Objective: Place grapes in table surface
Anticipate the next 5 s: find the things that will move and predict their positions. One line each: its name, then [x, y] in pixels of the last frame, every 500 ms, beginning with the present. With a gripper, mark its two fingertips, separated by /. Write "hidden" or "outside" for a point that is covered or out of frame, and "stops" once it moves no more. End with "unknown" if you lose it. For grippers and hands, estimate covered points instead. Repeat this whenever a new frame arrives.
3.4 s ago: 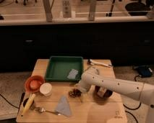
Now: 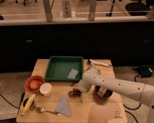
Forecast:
dark red grape bunch: [75, 93] [75, 93] [75, 93] [75, 94] [75, 95] [75, 95] [75, 95] [76, 96] stops
robot's right gripper: [83, 102]/[75, 87] [83, 101]/[75, 87] [81, 99]/[76, 90] [79, 95]/[78, 94] [78, 95]/[78, 94] [78, 95]/[77, 94] [76, 92]/[76, 91] [76, 91]/[75, 90] [75, 92]/[75, 91] [76, 95]/[75, 94] [76, 96]/[76, 96]

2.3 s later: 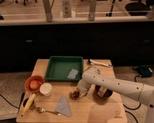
dark red grape bunch: [75, 95] [75, 95] [76, 96] [76, 96] [76, 96] [76, 96] [76, 97] [77, 97] [77, 98] [79, 99] [80, 100]
robot's right gripper: [78, 95]/[78, 94] [77, 93]/[76, 92] [76, 91]/[75, 90] [75, 91]/[75, 90] [75, 94]/[75, 93] [76, 96]/[75, 95] [78, 97]/[77, 96] [81, 100]/[76, 94] [83, 102]/[76, 93] [85, 103]/[76, 91] [88, 103]/[77, 89]

